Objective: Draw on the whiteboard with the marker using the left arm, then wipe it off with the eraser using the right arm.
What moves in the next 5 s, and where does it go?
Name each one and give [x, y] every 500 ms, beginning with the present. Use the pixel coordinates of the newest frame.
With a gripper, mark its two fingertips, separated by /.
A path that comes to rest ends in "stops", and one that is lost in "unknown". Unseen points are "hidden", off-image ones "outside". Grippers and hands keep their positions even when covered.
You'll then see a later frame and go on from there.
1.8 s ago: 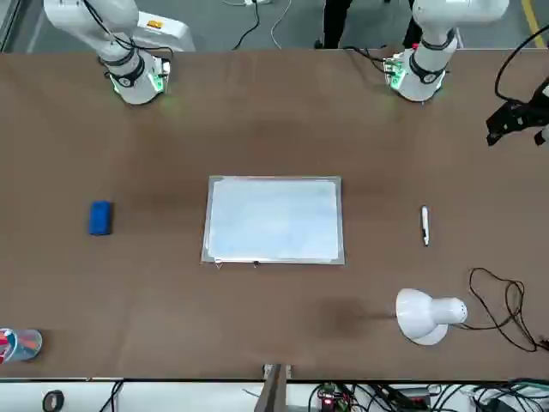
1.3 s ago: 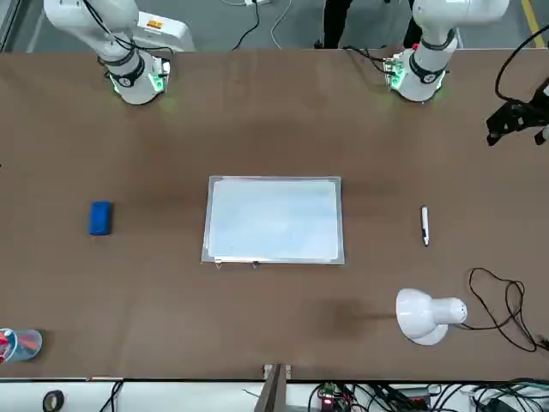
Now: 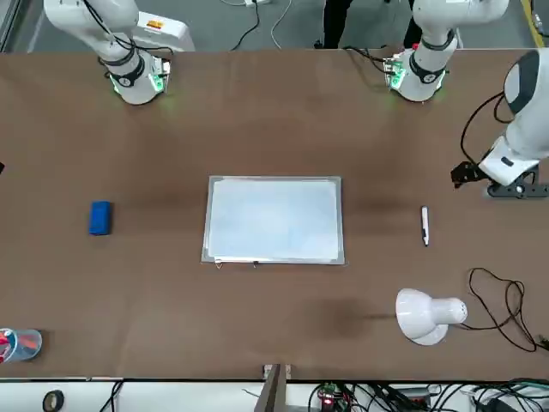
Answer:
white marker: [425, 226] [425, 226] [425, 226] [425, 226] [425, 226] [426, 227] [422, 226] [403, 220] [372, 208] [336, 194] [306, 190]
left gripper: outside outside [7, 171]/[3, 155] [9, 172]/[5, 156] [12, 173]/[9, 157] [20, 171]/[18, 156] [27, 169]/[25, 155] stops
right gripper: [456, 187]/[452, 174] [450, 198]/[448, 185] [433, 208]/[431, 198] [425, 214]/[423, 203] [421, 217]/[419, 206] [422, 219]/[422, 209] [420, 219]/[420, 209] [400, 213]/[401, 205] [370, 206]/[370, 197] [337, 198]/[334, 187] [308, 196]/[304, 184]

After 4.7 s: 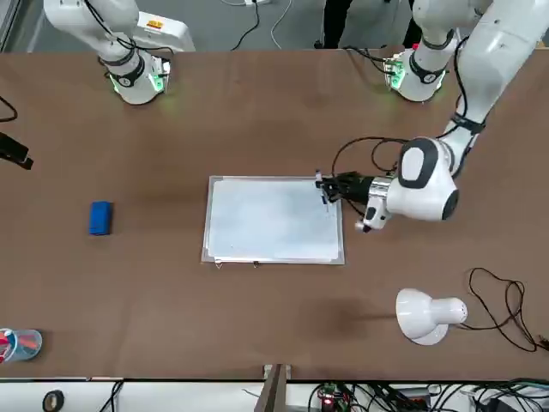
white marker: [323, 189] [295, 190] [268, 191] [251, 196] [250, 200] [250, 202] [253, 204] [257, 209] [261, 210] [264, 209] [268, 208]
right gripper: [324, 196]/[320, 183] [297, 196]/[293, 184] [269, 196]/[265, 186] [252, 199]/[248, 191] [250, 203]/[246, 195] [250, 205]/[248, 197] [253, 207]/[250, 199] [256, 212]/[254, 204] [260, 213]/[257, 205] [264, 212]/[261, 204] [268, 211]/[265, 204]

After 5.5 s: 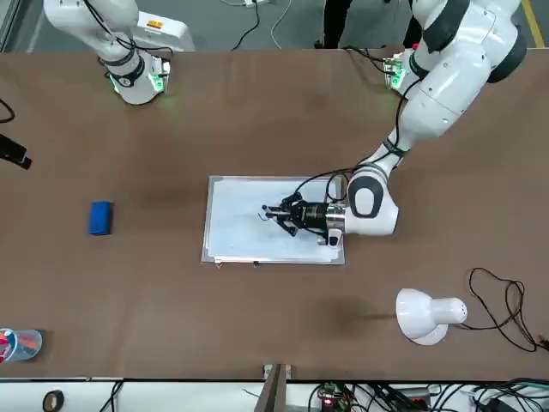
white marker: [270, 214] [274, 216] [287, 213] [327, 214] [371, 219] [410, 226] [429, 231] [425, 232] [421, 232] [423, 233] [426, 233]
left gripper: [29, 168]/[27, 155] [30, 168]/[28, 155] [36, 167]/[34, 154] [43, 166]/[40, 152] [45, 175]/[44, 161] [48, 189]/[46, 173] [63, 204]/[62, 188] [75, 213]/[75, 198] [88, 220]/[88, 206] [93, 223]/[94, 209] [99, 221]/[102, 208]
right gripper: [270, 217]/[267, 209] [274, 219]/[271, 211] [288, 218]/[285, 209] [325, 218]/[322, 207] [367, 214]/[367, 205] [406, 215]/[407, 206] [426, 220]/[426, 212] [423, 222]/[423, 214] [418, 223]/[419, 215] [415, 225]/[416, 215] [410, 225]/[409, 215]

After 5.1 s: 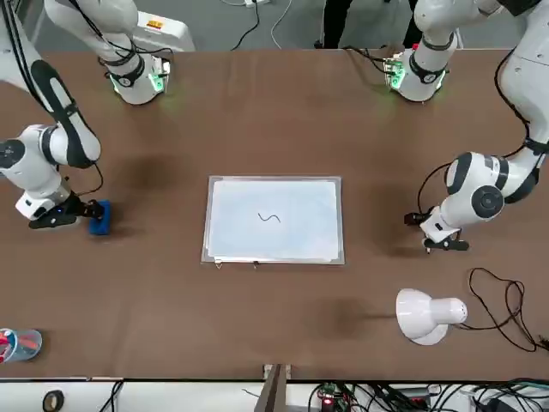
left gripper: [100, 221]/[103, 208] [104, 220]/[106, 207] [106, 218]/[106, 205] [110, 215]/[102, 199] [110, 215]/[98, 204] [111, 215]/[94, 209] [111, 215]/[93, 210] [111, 215]/[91, 212] stops
right gripper: [409, 225]/[407, 215] [411, 230]/[409, 220] [432, 237]/[430, 225] [475, 232]/[472, 215] [493, 197]/[490, 179] [506, 167]/[504, 148] [503, 159]/[500, 139] [500, 151]/[497, 130] [500, 150]/[497, 129] [503, 151]/[499, 129] [510, 152]/[507, 130]

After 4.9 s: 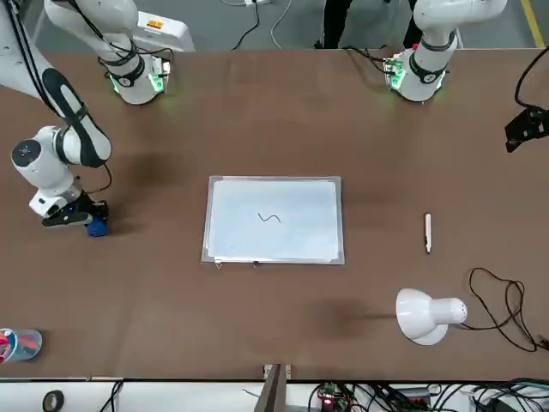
blue eraser: [98, 220] [111, 220] [133, 217] [179, 211] [218, 205] [242, 207] [249, 212] [252, 213] [258, 214] [272, 213] [286, 210]
left gripper: [108, 217]/[88, 215] [121, 219]/[101, 216] [143, 215]/[124, 213] [189, 210]/[169, 207] [228, 205]/[208, 202] [252, 207]/[233, 205] [259, 212]/[241, 209] [261, 213]/[243, 210] [268, 214]/[250, 211] [282, 213]/[264, 210] [296, 210]/[278, 207]
right gripper: [510, 152]/[507, 130] [510, 152]/[507, 130] [511, 152]/[509, 130] [520, 153]/[517, 132] [522, 154]/[520, 133] [519, 156]/[517, 136] [508, 157]/[505, 137] stops

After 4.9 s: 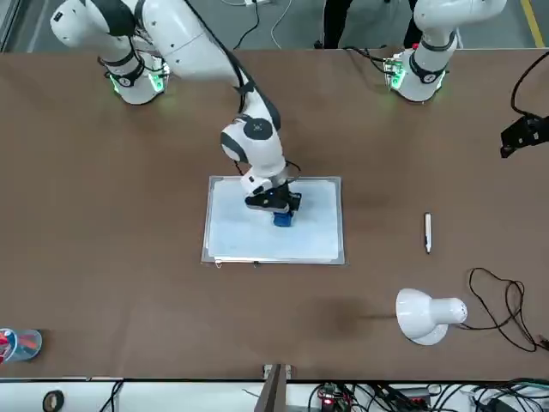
blue eraser: [285, 210] [292, 209] [267, 222] [252, 214] [255, 211] [256, 213] [265, 215] [280, 210] [289, 207] [283, 210] [257, 209]
left gripper: [294, 210]/[276, 208] [301, 209]/[283, 206] [276, 224]/[258, 220] [261, 216]/[243, 211] [263, 213]/[246, 209] [266, 214]/[248, 210] [274, 215]/[256, 212] [290, 210]/[272, 208] [298, 207]/[280, 204] [293, 210]/[274, 208] [268, 209]/[248, 205]

